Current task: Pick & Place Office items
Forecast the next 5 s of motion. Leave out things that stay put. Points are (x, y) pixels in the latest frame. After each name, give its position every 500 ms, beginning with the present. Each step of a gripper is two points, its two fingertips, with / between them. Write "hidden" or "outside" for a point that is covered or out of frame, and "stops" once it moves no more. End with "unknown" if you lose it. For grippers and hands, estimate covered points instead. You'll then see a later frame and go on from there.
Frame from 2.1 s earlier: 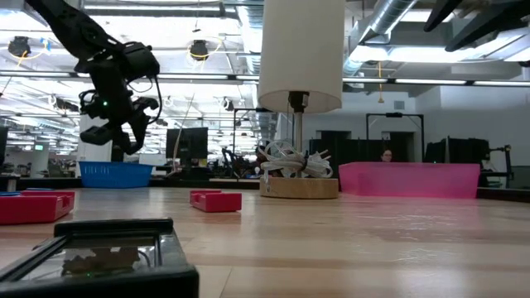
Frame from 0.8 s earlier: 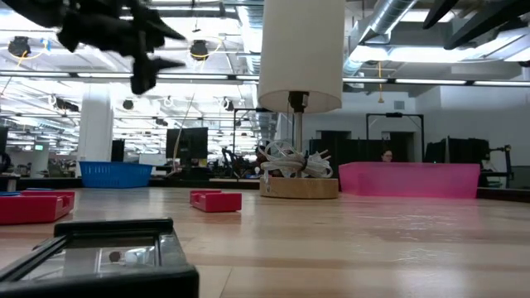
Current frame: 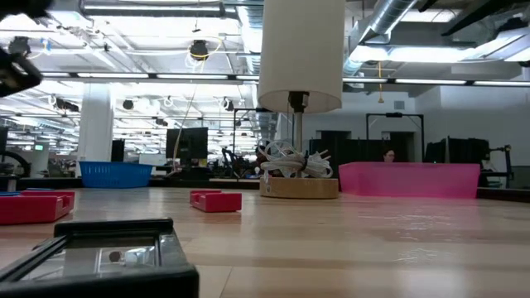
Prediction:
small blue plastic case: (23, 197) (23, 197) (23, 197) (23, 197) (23, 197) (58, 187) (138, 142) (161, 120) (137, 129) (121, 139) (124, 145)
robot's left gripper: outside (7, 136)/outside (59, 155)/outside (58, 168)/outside (53, 203)/outside (59, 202)/outside (149, 143)/(160, 135) (163, 131)/(182, 114) (121, 141)/(138, 127) (105, 148)/(121, 134) (114, 159)/(129, 144)
robot's right gripper: outside/(441, 17) outside/(442, 15) outside/(455, 8) outside/(455, 7) outside/(454, 4) outside/(454, 4) outside/(452, 6) outside/(440, 8) outside/(437, 7) outside/(436, 12) outside/(434, 15)

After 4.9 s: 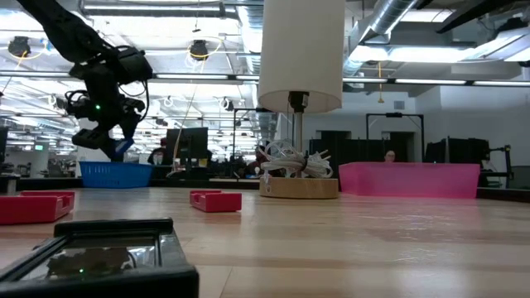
robot's left gripper: (113, 158)/(128, 143) (119, 154)/(132, 139) (119, 156)/(135, 137) (174, 105)/(188, 81) (114, 41)/outside outside outside outside (57, 168)/(15, 143) (63, 191)/(31, 177) (60, 210)/(27, 212)
robot's right gripper: outside/(434, 15) outside/(434, 14) outside/(433, 13) outside/(433, 12) outside/(437, 4) outside outside outside outside outside outside

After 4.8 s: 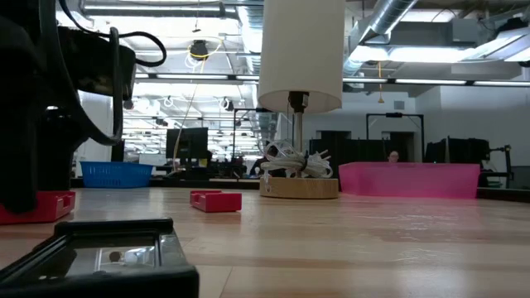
small red plastic case: (31, 207) (37, 205) (119, 184) (159, 150) (151, 128) (131, 124) (120, 132) (109, 141) hidden hidden hidden
robot's left gripper: (60, 209)/(26, 209) (61, 209)/(33, 215) (116, 183)/(121, 186) (156, 156)/(184, 144) (147, 131)/(166, 114) (118, 136)/(135, 120) (111, 161)/(124, 144) (116, 162)/(129, 142) (145, 140)/(157, 117) (195, 74)/(193, 37) (220, 6)/outside
robot's right gripper: outside outside outside outside outside/(431, 3) outside/(401, 16) (375, 8)/(390, 25) (371, 5)/(386, 23) (371, 5)/(386, 23) (372, 6)/(387, 24) outside/(383, 8)

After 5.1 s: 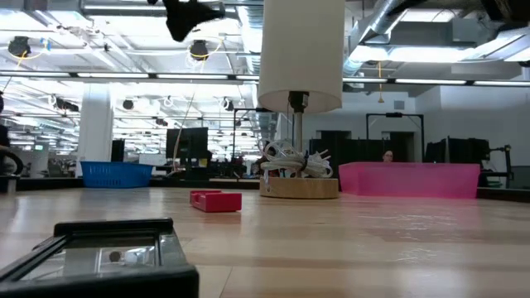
small red plastic case: (215, 200) (215, 200) (215, 200) (215, 200) (213, 199) (211, 195) (142, 160) (123, 117) (123, 114) (124, 132) hidden
robot's left gripper: (221, 10)/outside (179, 51)/(179, 15) (197, 116)/(214, 91) (203, 174)/(231, 172) (197, 201)/(224, 203) (202, 194)/(226, 192) (123, 171)/(153, 151) (122, 129)/(129, 106) (118, 127)/(129, 105) (119, 145)/(130, 123) (117, 144)/(126, 123)
robot's right gripper: outside/(383, 2) outside outside outside outside outside outside outside outside/(375, 3) outside/(367, 2) outside/(366, 1)

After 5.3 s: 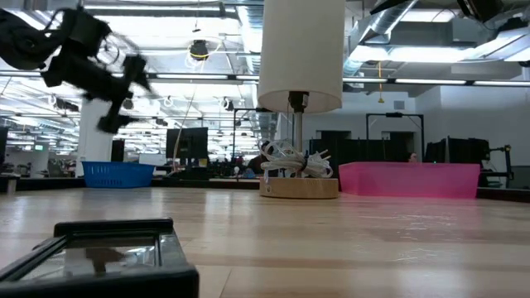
black case with clear window: (101, 262) (101, 262) (101, 262) (101, 262) (101, 262) (101, 262) (112, 267) (130, 275) (142, 279) (151, 280) (153, 281)
robot's left gripper: (147, 123)/(155, 100) outside outside outside outside outside outside outside outside outside outside
robot's right gripper: outside/(366, 2) outside/(370, 2) outside outside (148, 52)/(197, 102) (190, 91)/(239, 133) (159, 46)/(281, 148) (30, 224)/(254, 283) (199, 241)/(319, 247) (63, 52)/(258, 145) outside/(248, 121)

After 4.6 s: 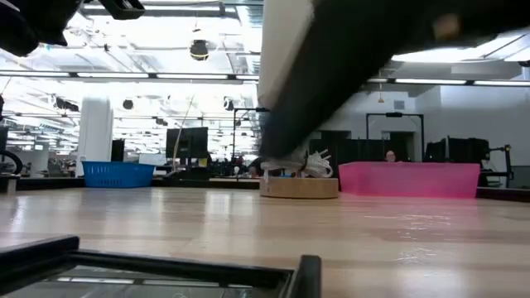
black case with clear window: (153, 281) (153, 281) (153, 281) (180, 280) (314, 275) (404, 272) stops
robot's right gripper: outside/(276, 113) (67, 45)/(230, 132) outside/(157, 155) outside/(190, 248) (213, 265)/(315, 243) (273, 205)/(326, 187) (297, 13)/(362, 53) outside outside outside/(446, 51) outside/(469, 112)

